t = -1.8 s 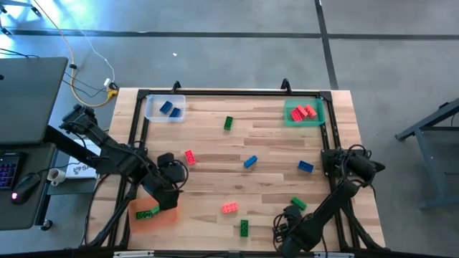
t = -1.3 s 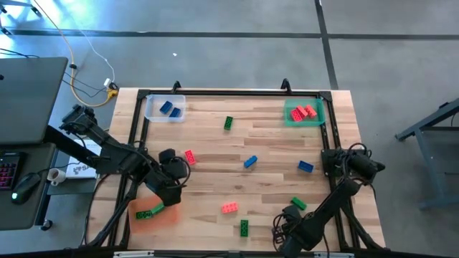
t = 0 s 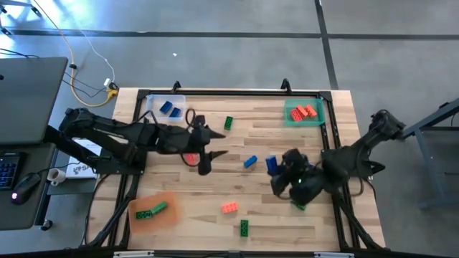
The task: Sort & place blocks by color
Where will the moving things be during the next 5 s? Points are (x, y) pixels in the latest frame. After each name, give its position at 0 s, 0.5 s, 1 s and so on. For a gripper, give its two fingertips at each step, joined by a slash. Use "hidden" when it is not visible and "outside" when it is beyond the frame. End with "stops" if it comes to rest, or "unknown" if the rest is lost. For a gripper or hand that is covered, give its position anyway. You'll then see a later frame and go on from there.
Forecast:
blue brick: (272, 166) (270, 133) (258, 112) (246, 107) (233, 108) (229, 107) (228, 104) (220, 100) (199, 92) (179, 93) (172, 106)
robot's left gripper: (226, 136)/(228, 150) (232, 113)/(235, 125) (232, 99)/(234, 113) (233, 99)/(234, 114) (233, 98)/(234, 112) (232, 99)/(233, 108) (232, 100)/(233, 105) (226, 98)/(228, 103) (197, 88)/(201, 92) (174, 92)/(178, 95) (172, 103)/(176, 105)
robot's right gripper: (268, 170)/(272, 168) (267, 140)/(270, 136) (256, 120)/(258, 115) (245, 114)/(245, 109) (232, 116)/(232, 110) (228, 116)/(228, 110) (228, 116)/(229, 105) (231, 118)/(235, 105) (236, 117)/(241, 105) stops

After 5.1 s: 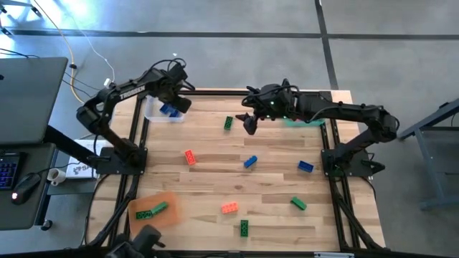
red brick: (229, 208) (229, 208) (229, 208) (229, 208) (229, 208) (229, 208) (229, 208) (229, 208) (230, 207) (236, 198) (251, 163)
robot's left gripper: (172, 104)/(176, 106) (171, 109)/(176, 112) (167, 110)/(175, 115) (166, 106)/(174, 112) (171, 120)/(178, 125) (172, 126)/(178, 133) (173, 127)/(178, 134) (172, 126)/(178, 132) (172, 126)/(178, 133) (172, 124)/(178, 131) (174, 118)/(181, 125)
robot's right gripper: (236, 116)/(242, 105) (230, 133)/(234, 123) (226, 145)/(229, 134) (227, 156)/(229, 145) (232, 184)/(231, 171) (234, 205)/(231, 191) (232, 215)/(229, 201) (231, 216)/(228, 203) (232, 214)/(231, 209) (236, 201)/(236, 195) (246, 172)/(247, 167)

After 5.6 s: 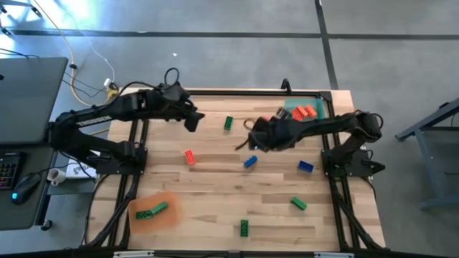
red brick: (270, 120) (297, 114) (303, 105) (303, 108) (303, 111) (304, 114) stops
robot's left gripper: (198, 109)/(205, 115) (217, 108)/(225, 114) (223, 104)/(230, 108) (220, 87)/(227, 90) (218, 82)/(226, 85) (226, 105)/(233, 108) (224, 113)/(232, 116) (224, 119)/(232, 122) (224, 118)/(232, 121) (224, 121)/(232, 125) (226, 124)/(229, 126)
robot's right gripper: (267, 126)/(270, 121) (290, 101)/(294, 98) (300, 98)/(304, 95) (302, 100)/(306, 98) (300, 108)/(304, 106) (296, 111)/(300, 109) stops

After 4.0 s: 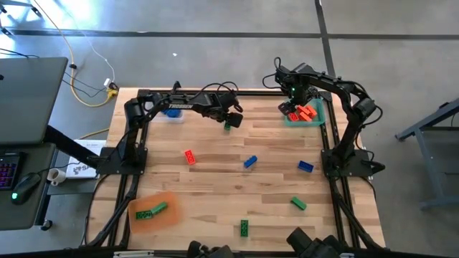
green brick: (228, 123) hidden hidden hidden (204, 127) hidden hidden hidden hidden (159, 216) (160, 219)
robot's left gripper: (224, 118)/(232, 121) (224, 121)/(232, 125) (226, 124)/(229, 126) (219, 122)/(222, 125) (205, 129)/(207, 133) (180, 152)/(182, 157) (163, 178)/(163, 184) (150, 203)/(151, 209) (156, 210)/(157, 215) (158, 213)/(160, 220) (160, 212)/(162, 223)
robot's right gripper: (294, 113)/(302, 107) (294, 113)/(302, 107) (295, 113)/(303, 107) (292, 111)/(300, 105) (282, 116)/(290, 110) (277, 121)/(284, 115) (272, 123)/(281, 118) (268, 134)/(277, 128) (266, 141)/(275, 135) (266, 144)/(274, 138) (265, 146)/(271, 137)

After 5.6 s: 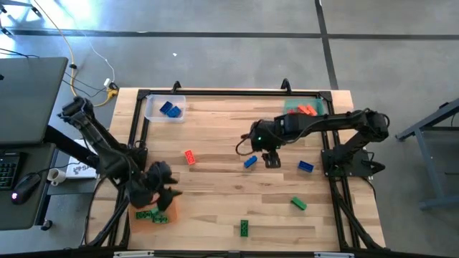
blue brick: (250, 161) (250, 161) hidden hidden hidden hidden hidden (209, 92) (207, 92) (205, 95) (203, 99)
robot's left gripper: (178, 183)/(182, 192) (189, 157)/(193, 165) (190, 150)/(196, 158) (191, 143)/(197, 152) (191, 134)/(198, 142) (194, 118)/(201, 126) (198, 100)/(206, 109) (199, 87)/(206, 96) (200, 88)/(207, 98) (201, 89)/(208, 98) (204, 92)/(208, 100)
robot's right gripper: (262, 156)/(261, 145) (256, 162)/(252, 152) (256, 163)/(252, 154) (254, 162)/(252, 157) (251, 155)/(250, 153) (233, 126)/(232, 123) (223, 101)/(222, 98) (212, 98)/(212, 95) (207, 98)/(206, 94) (206, 104)/(205, 101) (205, 108)/(204, 105)

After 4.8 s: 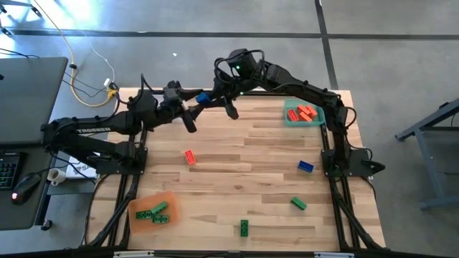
blue brick: (204, 99) (203, 100) (202, 103) hidden hidden hidden (169, 111) hidden hidden hidden hidden
robot's left gripper: (203, 90)/(209, 101) (207, 97)/(208, 101) (204, 99)/(206, 102) (178, 100)/(180, 102) (172, 104)/(175, 106) (167, 104)/(173, 106) (166, 103)/(174, 109) (168, 103)/(176, 110) (176, 105)/(182, 111) (181, 105)/(187, 112) (183, 103)/(189, 110)
robot's right gripper: (205, 107)/(204, 104) (205, 109)/(204, 105) (211, 107)/(211, 96) (227, 117)/(229, 105) (232, 123)/(235, 111) (249, 132)/(253, 120) (247, 141)/(253, 129) (250, 162)/(259, 151) (270, 186)/(276, 174) (292, 194)/(297, 183) (305, 191)/(312, 182)

